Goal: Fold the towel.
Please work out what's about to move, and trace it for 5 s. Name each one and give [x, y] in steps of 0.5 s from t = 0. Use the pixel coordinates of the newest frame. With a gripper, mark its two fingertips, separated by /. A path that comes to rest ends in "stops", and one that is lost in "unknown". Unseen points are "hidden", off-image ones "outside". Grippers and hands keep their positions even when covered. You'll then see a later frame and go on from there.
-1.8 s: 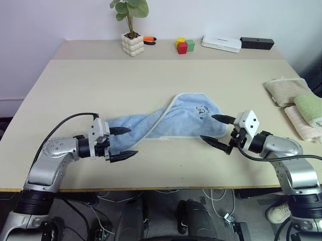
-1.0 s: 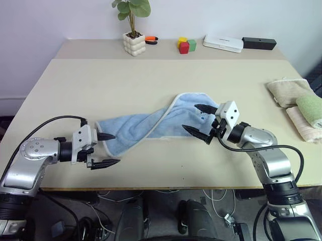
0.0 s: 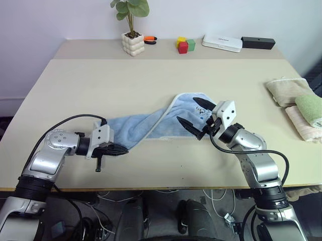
light blue towel: [166, 123] [164, 121] [164, 121] [163, 121] [163, 121] [165, 118] [161, 127] [161, 127] [161, 127] [165, 122] [179, 104]
left gripper: [128, 150]/[129, 152] [119, 133]/[120, 135] [117, 138]/[117, 140] [118, 144]/[118, 146] [118, 146]/[118, 147] [103, 118]/[104, 119] [106, 120]/[108, 122] [108, 122]/[109, 123] [110, 123]/[111, 125] [102, 105]/[104, 107] [84, 61]/[86, 63]
right gripper: [193, 98]/[177, 116] [201, 94]/[193, 96] [201, 94]/[195, 94] [196, 94]/[190, 96] [195, 94]/[193, 95] [205, 88]/[203, 90] [202, 124]/[201, 126] [204, 122]/[202, 125] [205, 121]/[204, 123] [208, 102]/[207, 104] [217, 62]/[216, 64]

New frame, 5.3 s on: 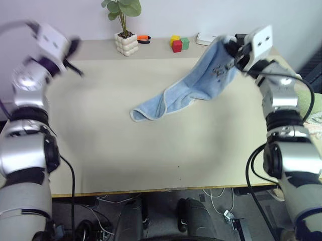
light blue towel: [192, 87] [186, 93] [184, 94] [183, 94] [171, 82] [152, 61] [146, 84] [151, 111] [152, 130] [152, 127] [152, 125]
left gripper: [77, 38]/[80, 40] [135, 83]/[147, 98] [159, 103]/[170, 119] [155, 106]/[159, 111] [126, 75]/[128, 77] [89, 27]/[91, 29] [94, 62]/[95, 64] [91, 112]/[93, 115] [87, 135]/[89, 138] [90, 118]/[92, 120] [89, 111]/[91, 112]
right gripper: [225, 43]/[224, 45] [211, 64]/[210, 67] [211, 68]/[210, 70] [213, 70]/[211, 72] [216, 57]/[215, 59] [221, 33]/[220, 36] [205, 81]/[204, 83] [219, 109]/[218, 112] [227, 137]/[225, 140] [222, 117]/[220, 120] [216, 110]/[214, 112]

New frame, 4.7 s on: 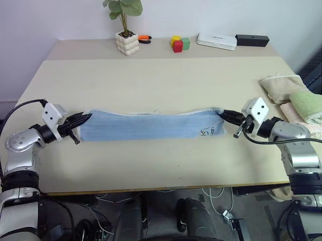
left gripper: [91, 112]/[93, 114] [89, 110]/[90, 111] [85, 112]/[96, 118] [72, 110]/[90, 117] [77, 98]/[89, 101] [111, 98]/[112, 99] [101, 111]/[103, 112] [94, 105]/[104, 113] [103, 103]/[114, 119] stops
right gripper: [220, 111]/[218, 113] [213, 109]/[212, 111] [216, 106]/[206, 117] [222, 101]/[207, 118] [213, 97]/[203, 107] [194, 102]/[193, 104] [212, 109]/[211, 111] [217, 111]/[218, 115] [219, 122]/[225, 131] [215, 121]/[220, 134] [209, 119]/[210, 122]

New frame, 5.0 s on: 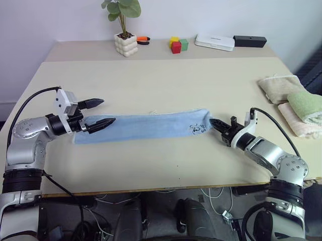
light blue towel: [146, 127] [174, 128] [167, 128] [160, 127] [154, 127] stops
left gripper: [104, 100]/[116, 118] [104, 99]/[116, 117] [106, 100]/[118, 118] [108, 106]/[119, 124] [108, 109]/[119, 128] [107, 107]/[118, 126] [108, 107]/[119, 125] [110, 114]/[121, 127] [111, 128]/[120, 132] [114, 138]/[120, 137] [113, 136]/[118, 135]
right gripper: [209, 119]/[210, 122] [242, 124]/[242, 127] [217, 114]/[218, 116] [182, 116]/[183, 119] [159, 127]/[160, 128] [160, 126]/[155, 130] [166, 115]/[159, 121] [169, 112]/[168, 114] [171, 116]/[168, 120] [176, 106]/[166, 121] [180, 101]/[170, 120]

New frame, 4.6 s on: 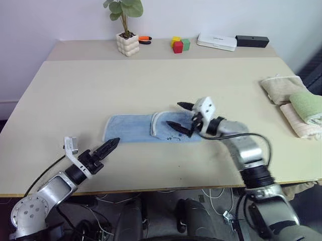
light blue towel: [152, 128] [153, 128] [154, 128] [157, 128] [156, 128] [154, 128] [155, 128] [156, 128] [161, 126] [171, 123] [178, 123]
left gripper: [114, 140]/[120, 138] [113, 135]/[117, 134] [112, 130]/[114, 131] [118, 123]/[119, 124] [131, 120]/[133, 120] [124, 124]/[127, 124] [115, 127]/[117, 126] [112, 127]/[114, 127] [125, 121]/[127, 122] [159, 113]/[161, 114] [187, 117]/[188, 119]
right gripper: [177, 103]/[166, 122] [181, 100]/[170, 119] [185, 97]/[175, 117] [189, 95]/[178, 115] [195, 94]/[184, 114] [195, 97]/[184, 116] [192, 98]/[182, 117] [191, 98]/[181, 117] [197, 101]/[186, 120] [213, 110]/[201, 126] [226, 114]/[213, 129]

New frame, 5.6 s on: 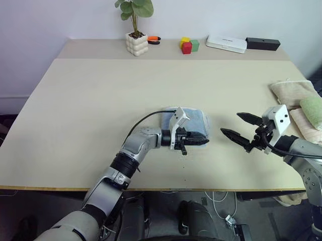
light blue towel: [184, 126] [184, 126] [184, 126] [182, 127] [180, 127] [177, 127] [176, 127] [180, 123] [220, 109] [255, 118] [251, 119]
left gripper: [208, 139]/[209, 141] [185, 106]/[192, 110] [168, 92]/[173, 93] [168, 98]/[174, 100] [168, 105]/[176, 108] [152, 102]/[162, 114] [143, 99]/[153, 114] [145, 97]/[155, 112] [159, 94]/[169, 109] [175, 95]/[183, 111] [176, 96]/[184, 112]
right gripper: [236, 113]/[220, 129] [230, 97]/[214, 103] [211, 90]/[202, 91] [209, 97]/[200, 97] [208, 104]/[198, 104] [200, 113]/[200, 117] [192, 120]/[195, 126] [189, 125]/[191, 128] [229, 112]/[231, 115] [258, 123]/[259, 126] [251, 125]/[253, 128]

